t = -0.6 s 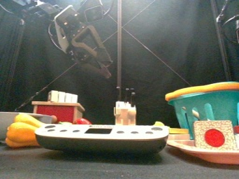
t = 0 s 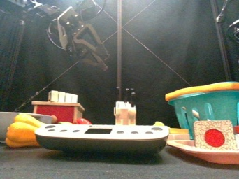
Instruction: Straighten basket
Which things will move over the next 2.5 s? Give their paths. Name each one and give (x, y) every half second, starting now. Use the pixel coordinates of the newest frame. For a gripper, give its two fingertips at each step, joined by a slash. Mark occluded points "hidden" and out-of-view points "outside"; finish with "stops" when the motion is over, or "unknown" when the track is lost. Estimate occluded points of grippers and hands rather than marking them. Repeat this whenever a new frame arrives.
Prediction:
teal basket with yellow handles: (210, 110) (208, 111) (208, 110) (207, 111) (206, 109) (204, 109)
left gripper: (109, 56)/(106, 70) (106, 58)/(103, 70) (89, 61)/(87, 72) (83, 61)/(81, 72) stops
right gripper: outside (224, 93)/(233, 93) (224, 101)/(234, 102) (225, 108)/(236, 109) (219, 107)/(230, 108) (214, 105)/(226, 107)

